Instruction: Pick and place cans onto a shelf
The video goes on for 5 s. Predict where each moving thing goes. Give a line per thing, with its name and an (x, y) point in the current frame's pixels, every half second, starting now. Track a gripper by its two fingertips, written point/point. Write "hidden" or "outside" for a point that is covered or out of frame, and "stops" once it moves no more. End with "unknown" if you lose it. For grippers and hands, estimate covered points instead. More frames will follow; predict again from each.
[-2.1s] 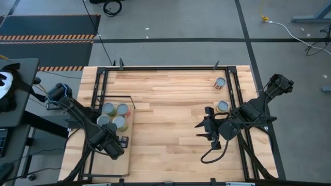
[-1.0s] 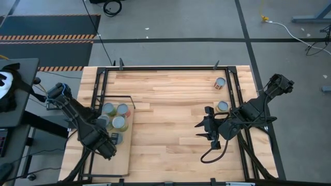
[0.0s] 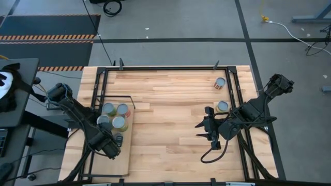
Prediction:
yellow-labelled can: (222, 107) (222, 107) (222, 107) hidden hidden hidden (186, 131) (177, 136) stops
robot's left gripper: (107, 141)/(108, 141) (106, 139)/(107, 139) (107, 140)/(107, 140) (114, 128)/(117, 128) (132, 121)/(137, 123) (141, 119)/(146, 121) (144, 113)/(149, 115) (145, 113)/(150, 115) (151, 119)/(157, 124) (164, 125)/(166, 139) (170, 131)/(171, 144)
robot's right gripper: (196, 135)/(195, 128) (196, 135)/(195, 128) (197, 135)/(196, 128) (213, 109)/(218, 104) (218, 110)/(223, 107) (216, 110)/(217, 109) (189, 133)/(189, 133) (177, 141)/(177, 141) (180, 141)/(177, 134) (190, 131)/(189, 117) (191, 132)/(190, 118)

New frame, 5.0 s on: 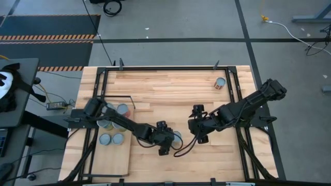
yellow-labelled can: (176, 138) (177, 137) hidden (110, 153) (106, 154) (103, 155) (102, 156) stops
robot's left gripper: (170, 131)/(171, 144) (178, 131)/(180, 144) (170, 133)/(173, 142) (121, 150)/(129, 157) (97, 156)/(106, 159) (98, 154)/(109, 159) (92, 155)/(104, 161) (122, 131)/(131, 137) (142, 99)/(147, 113) (142, 80)/(150, 93) (141, 76)/(147, 90)
robot's right gripper: (191, 132)/(190, 118) (193, 136)/(190, 122) (191, 137)/(189, 122) (185, 138)/(183, 123) (182, 136)/(181, 122) (184, 139)/(183, 125) (187, 135)/(185, 121) (201, 100)/(208, 89) (215, 91)/(222, 86) (219, 89)/(222, 86) (213, 91)/(213, 90)

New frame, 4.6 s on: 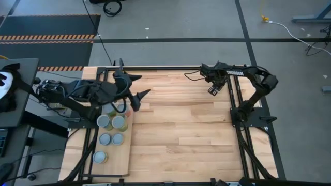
robot's left gripper: (142, 77)/(150, 90) (141, 82)/(143, 97) (140, 107)/(136, 125) (145, 122)/(144, 140) (142, 117)/(144, 133) (158, 127)/(160, 141) (149, 132)/(152, 143) (163, 128)/(165, 140) (165, 129)/(166, 137) (173, 132)/(172, 145) (174, 130)/(174, 144)
robot's right gripper: (220, 89)/(222, 86) (208, 94)/(208, 94) (184, 125)/(184, 125) (180, 140)/(179, 139) (188, 132)/(184, 125) (193, 115)/(194, 106) (198, 120)/(198, 108) (196, 119)/(197, 108) (196, 118)/(196, 106) (196, 117)/(196, 105) (200, 122)/(200, 110)

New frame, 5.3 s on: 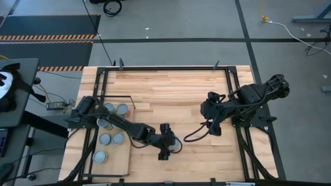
red and white labelled can: (174, 144) (175, 142) (176, 143) (166, 146) (153, 149) (130, 152) (118, 154) (115, 154) (115, 157) stops
robot's left gripper: (175, 135)/(175, 149) (174, 132)/(177, 144) (175, 137)/(176, 139) (175, 137)/(175, 138) (153, 141)/(154, 142) (126, 145)/(126, 146) (112, 147)/(112, 147) (113, 153)/(113, 154) (113, 152)/(114, 153) (111, 147)/(115, 152) (131, 114)/(132, 116)
robot's right gripper: (201, 124)/(201, 112) (202, 126)/(201, 114) (201, 127)/(202, 115) (201, 127)/(202, 115) (200, 126)/(200, 114) (198, 125)/(198, 113) (196, 121)/(197, 109) (195, 120)/(196, 109) (195, 120)/(196, 109) (192, 121)/(192, 109) (175, 112)/(174, 105)

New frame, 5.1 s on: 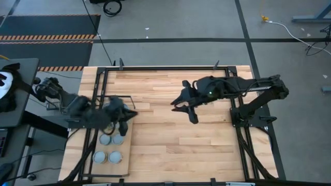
robot's left gripper: (137, 113)/(137, 114) (156, 92)/(156, 93) (150, 80)/(151, 80) (133, 81)/(133, 82) (135, 85)/(135, 86) (130, 94)/(130, 95) (110, 99)/(110, 100) (113, 102)/(112, 103) (113, 105)/(113, 106) (120, 121)/(120, 122) (126, 115)/(126, 116)
robot's right gripper: (172, 111)/(171, 105) (182, 89)/(182, 88) (184, 88)/(184, 88) (214, 83)/(214, 83) (230, 83)/(230, 82) (221, 92)/(221, 91) (213, 96)/(212, 96) (216, 100)/(216, 100) (210, 109)/(210, 108) stops

